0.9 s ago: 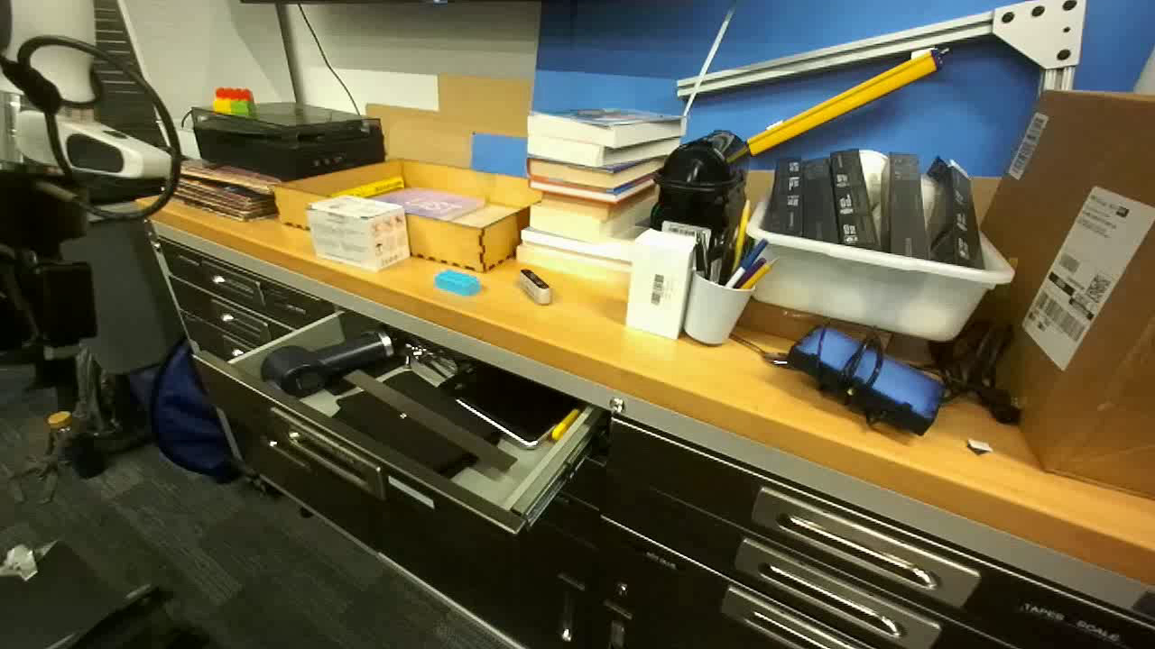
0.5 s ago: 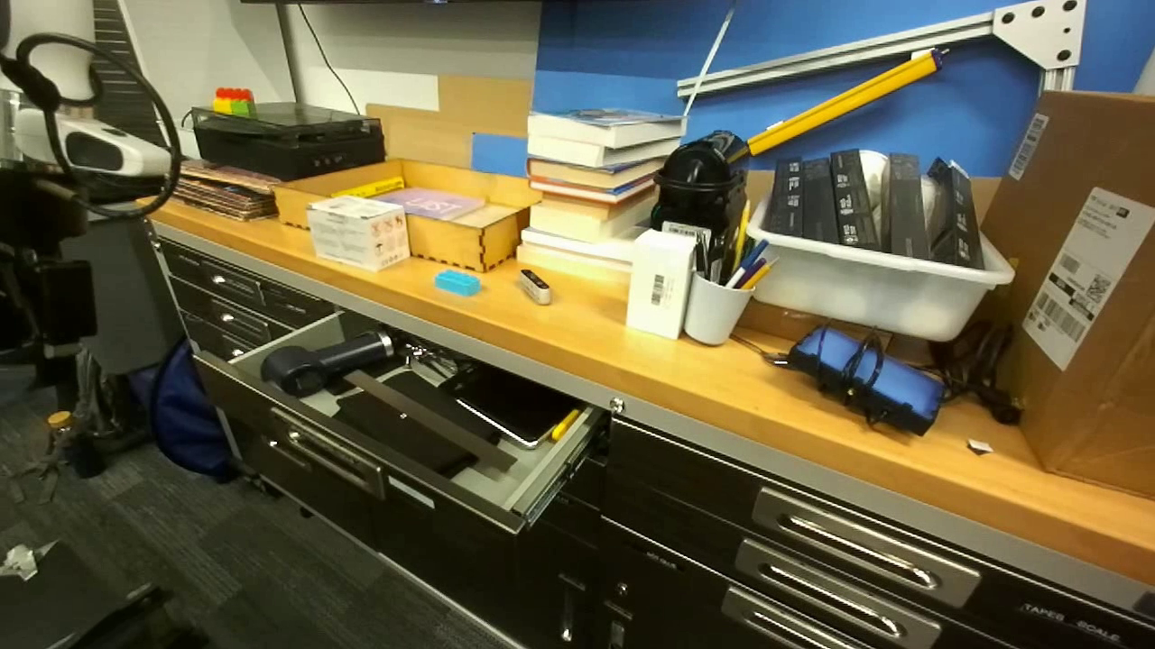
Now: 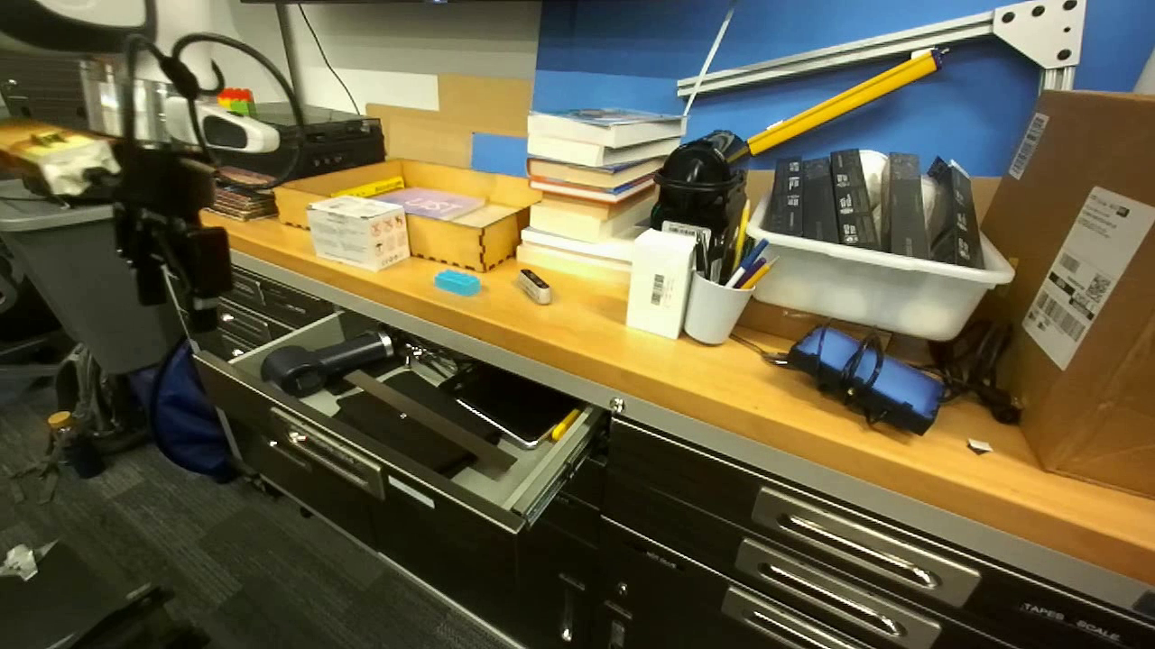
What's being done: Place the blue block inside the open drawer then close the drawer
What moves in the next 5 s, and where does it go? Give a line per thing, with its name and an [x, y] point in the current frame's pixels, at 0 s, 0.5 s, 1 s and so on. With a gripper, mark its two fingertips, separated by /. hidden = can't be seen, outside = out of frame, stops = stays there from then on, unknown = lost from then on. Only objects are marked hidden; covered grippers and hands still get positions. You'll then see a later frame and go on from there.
blue block: [458, 283] [458, 283] [458, 283] [458, 283] [458, 283] [458, 283] [448, 286] [406, 305] [374, 366] [371, 387] [372, 393]
gripper: [201, 331]/[154, 307] [342, 284]/[300, 262] [431, 268]/[389, 258] [477, 256]/[438, 250] [488, 270]/[451, 261] [484, 284]/[447, 271] [467, 297]/[439, 286] [423, 319]/[396, 304] [387, 379]/[365, 358] [365, 397]/[340, 367] [302, 461]/[286, 420]

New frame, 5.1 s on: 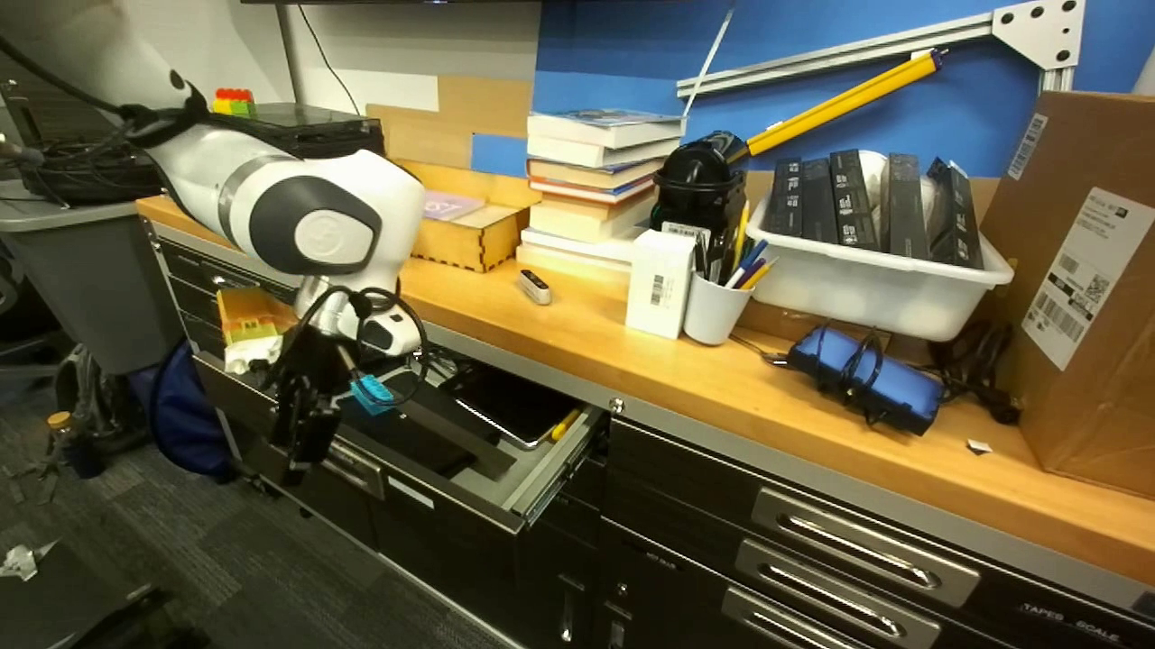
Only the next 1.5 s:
black metal drawer: [401, 413] [417, 402] [443, 387] [471, 371]
gripper: [290, 483]/[278, 446] [301, 478]/[296, 466] [349, 416]/[348, 415] [401, 378]/[400, 378]

